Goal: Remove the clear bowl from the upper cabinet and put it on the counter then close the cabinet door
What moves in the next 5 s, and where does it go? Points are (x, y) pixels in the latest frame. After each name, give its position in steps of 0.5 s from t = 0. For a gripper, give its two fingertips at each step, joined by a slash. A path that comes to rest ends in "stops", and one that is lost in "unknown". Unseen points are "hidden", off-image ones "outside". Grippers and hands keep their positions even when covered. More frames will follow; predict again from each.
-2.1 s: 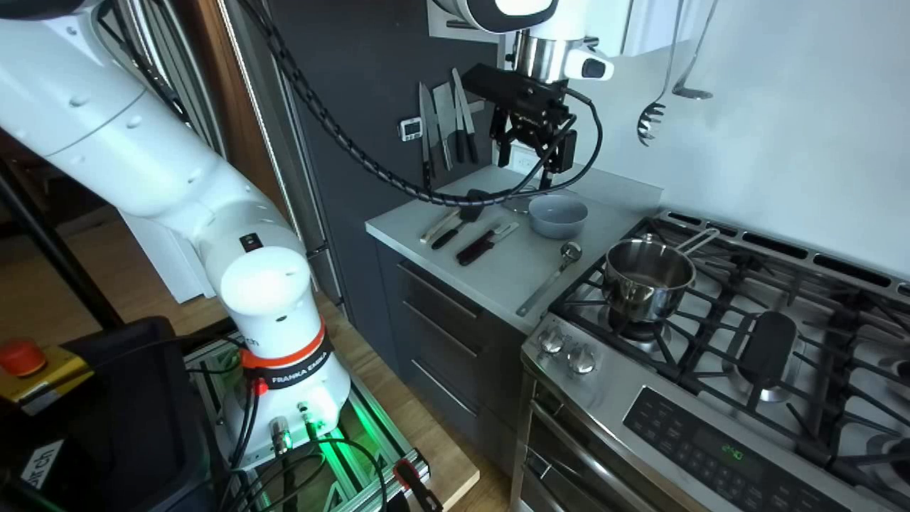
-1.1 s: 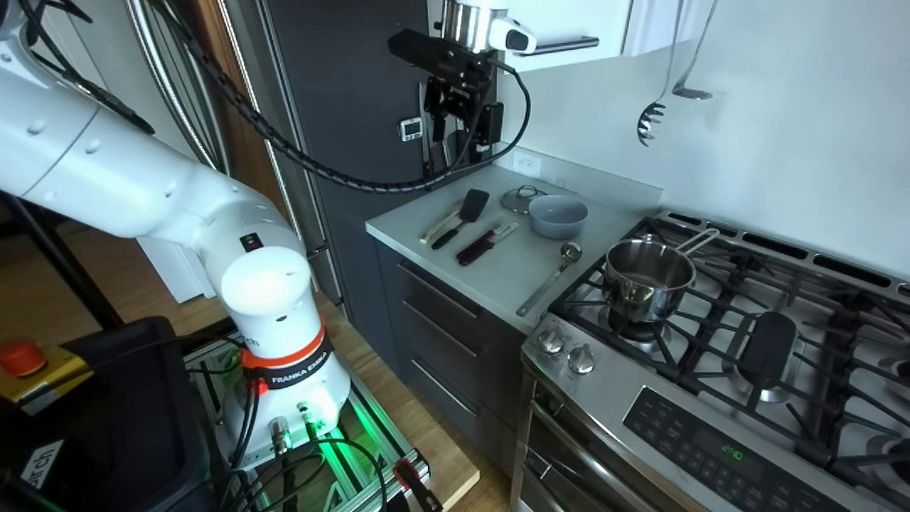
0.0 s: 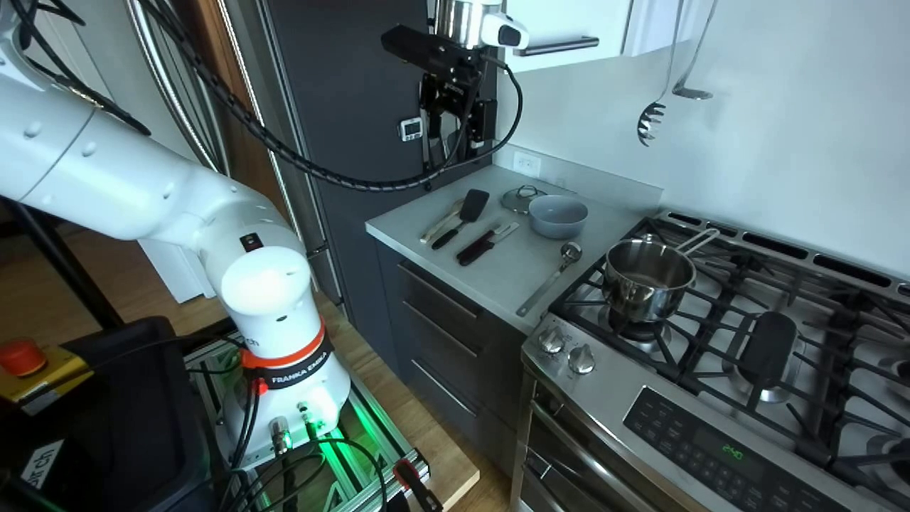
gripper: (471, 161)/(437, 141) (467, 139)/(441, 124) (442, 114)/(430, 101) (441, 106)/(437, 96) (443, 94)/(443, 79) (467, 65)/(473, 39) (477, 56)/(482, 27) (488, 37)/(492, 4) (506, 10)/outside (526, 9)/outside (539, 9)/outside

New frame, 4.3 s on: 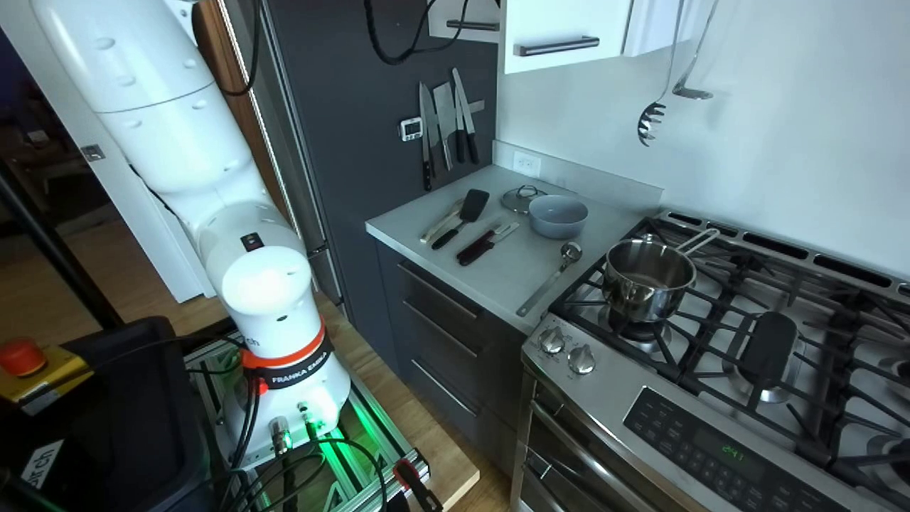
clear plastic bowl: hidden hidden hidden hidden hidden hidden hidden (485, 52) (484, 66) (473, 96) (457, 141)
gripper: (520, 10)/outside (536, 9)/outside (545, 5)/outside outside outside outside (504, 26)/(504, 24) (497, 65)/(497, 62) (496, 72)/(496, 70) (487, 103)/(486, 102) (471, 149)/(469, 148)

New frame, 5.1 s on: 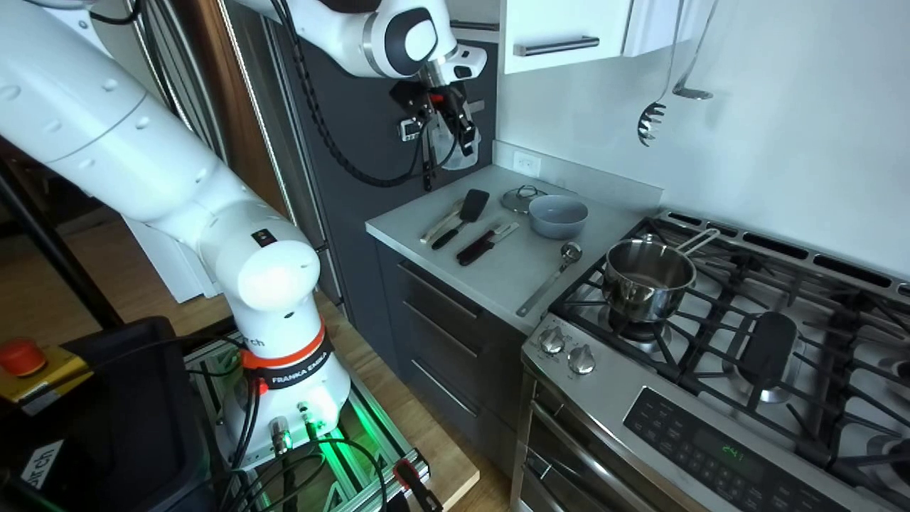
clear plastic bowl: (455, 146) (450, 168) (458, 194) (467, 222) (476, 247) (483, 255) stops
gripper: (469, 155)/(467, 153) (464, 178)/(462, 176) (471, 193)/(469, 191) (486, 229)/(484, 227) (493, 255)/(491, 253) (500, 266)/(498, 264) (507, 267)/(499, 257) (523, 265)/(505, 244) (521, 243)/(500, 223) (523, 239)/(502, 218) (530, 238)/(508, 211)

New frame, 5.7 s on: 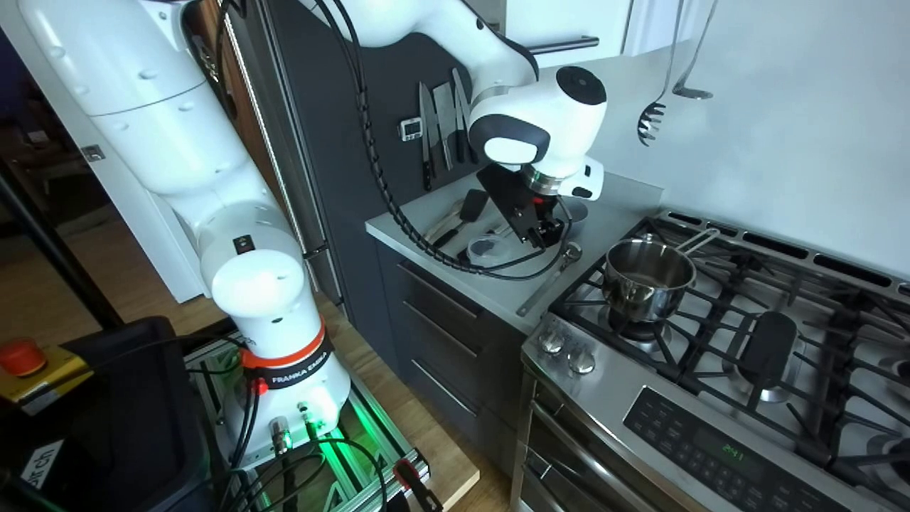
gripper: (537, 245)/(514, 214) (563, 222)/(544, 183) (566, 187)/(552, 142) (552, 148)/(541, 99) (546, 104)/(541, 50) (533, 79)/(532, 24) (517, 77)/(517, 24) (508, 73)/(508, 23) (500, 71)/(499, 24) (507, 70)/(506, 25) (524, 75)/(516, 31)

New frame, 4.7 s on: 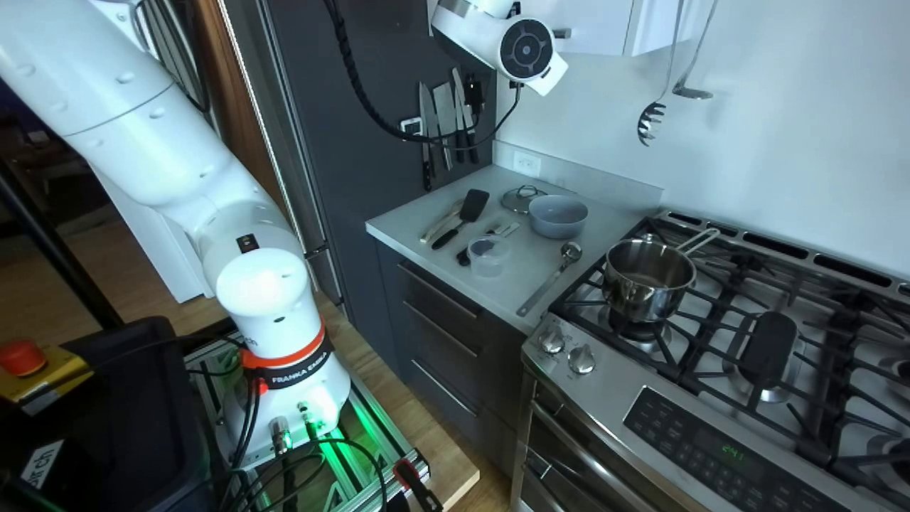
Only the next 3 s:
gripper: (512, 72)/(509, 26) (528, 73)/(517, 28) (534, 66)/(513, 26) (530, 86)/(500, 54) (522, 92)/(490, 62) (517, 85)/(482, 57) (485, 83)/(444, 56)

